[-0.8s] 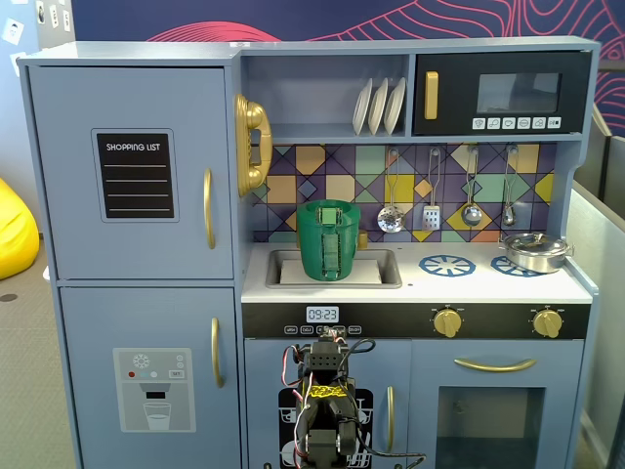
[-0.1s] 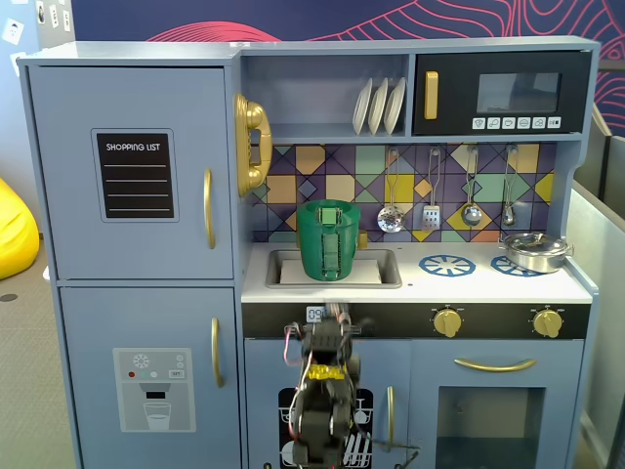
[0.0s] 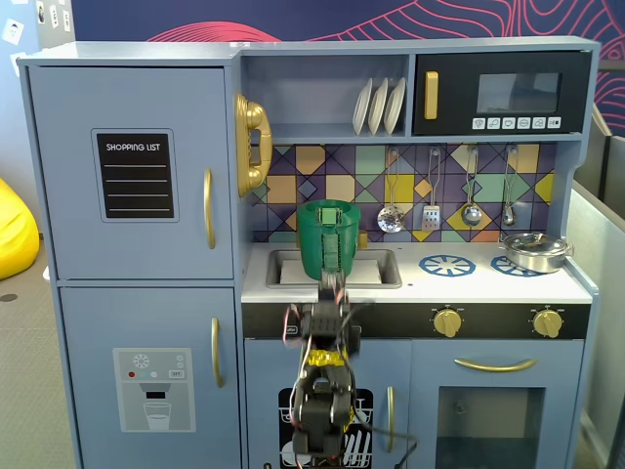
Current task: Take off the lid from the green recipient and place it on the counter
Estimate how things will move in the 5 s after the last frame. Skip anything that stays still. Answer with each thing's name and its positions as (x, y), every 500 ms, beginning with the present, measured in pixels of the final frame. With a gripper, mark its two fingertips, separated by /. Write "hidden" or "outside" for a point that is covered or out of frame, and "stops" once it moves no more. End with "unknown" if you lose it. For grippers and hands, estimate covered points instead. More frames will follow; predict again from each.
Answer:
green lid: (328, 211) (328, 211) (328, 211) (328, 211) (328, 211) (329, 211) (322, 196) (363, 220) (404, 243) (444, 267) (437, 269)
black robot gripper: (324, 309)/(334, 309) (316, 233)/(335, 233) (316, 218)/(341, 218) (320, 213)/(347, 213) (322, 214)/(348, 214) (320, 215)/(341, 215) (313, 202)/(333, 202) (350, 223)/(369, 225) (386, 245)/(406, 248) (423, 266)/(442, 271) (410, 258)/(434, 263)

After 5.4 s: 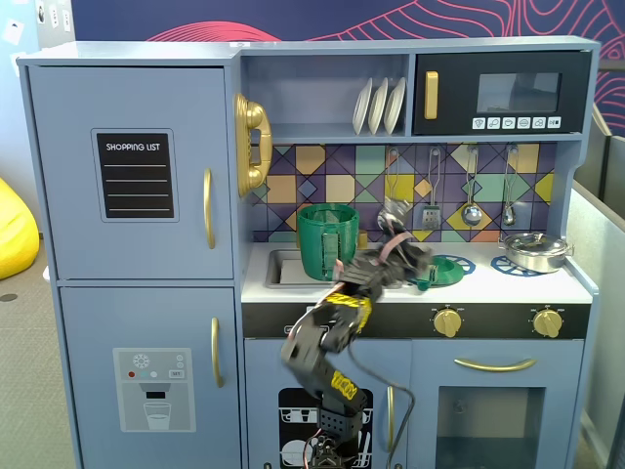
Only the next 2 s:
black robot gripper: (400, 251)/(427, 257) (359, 284)/(377, 287) (322, 334)/(331, 334) (324, 350)/(332, 350) (325, 366)/(332, 366)

